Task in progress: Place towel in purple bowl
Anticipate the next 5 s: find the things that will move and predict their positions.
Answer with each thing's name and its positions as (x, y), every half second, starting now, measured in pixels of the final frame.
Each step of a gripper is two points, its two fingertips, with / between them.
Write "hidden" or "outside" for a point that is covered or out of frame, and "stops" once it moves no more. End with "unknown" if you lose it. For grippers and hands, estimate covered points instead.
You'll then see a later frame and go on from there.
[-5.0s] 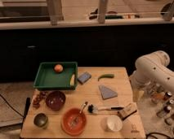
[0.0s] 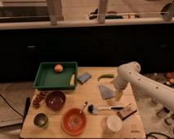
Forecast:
robot's right gripper: (116, 102)/(110, 86) (116, 102)/(110, 86) (116, 101)/(109, 86) (117, 101)/(109, 86) (117, 101)/(108, 86) (117, 101)/(108, 86) (115, 101)/(106, 87) (111, 101)/(104, 86) (110, 100)/(105, 89) (108, 96)/(106, 93) (108, 94)/(108, 94)

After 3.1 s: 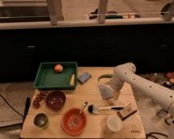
gray folded towel: (108, 92) (108, 92) (108, 92) (109, 93) (109, 93) (105, 93) (101, 93) (97, 94) (93, 94) (89, 94) (85, 95)
robot's right gripper: (114, 101)/(105, 87) (111, 101)/(103, 86) (109, 100)/(105, 90) (107, 95)/(107, 94) (108, 93)/(108, 93) (109, 91)/(108, 90) (107, 88)/(106, 87) (104, 87)/(104, 86) (101, 87)/(100, 86) (96, 89)/(95, 88) (91, 90)/(91, 90)

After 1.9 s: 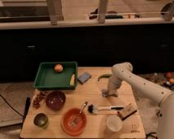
gray folded towel: (110, 93) (106, 93) (102, 93) (97, 94) (93, 94) (89, 94) (85, 95) (81, 95) (77, 95) (73, 95) (69, 96)
robot's right gripper: (108, 94)/(108, 94) (109, 91)/(108, 90) (108, 89)/(107, 88) (105, 87)/(105, 86) (102, 87)/(102, 86) (97, 88)/(96, 88) (92, 90)/(91, 89) (86, 91)/(85, 90) (80, 93)/(79, 92) (75, 95)/(74, 94) (71, 97)/(70, 96)

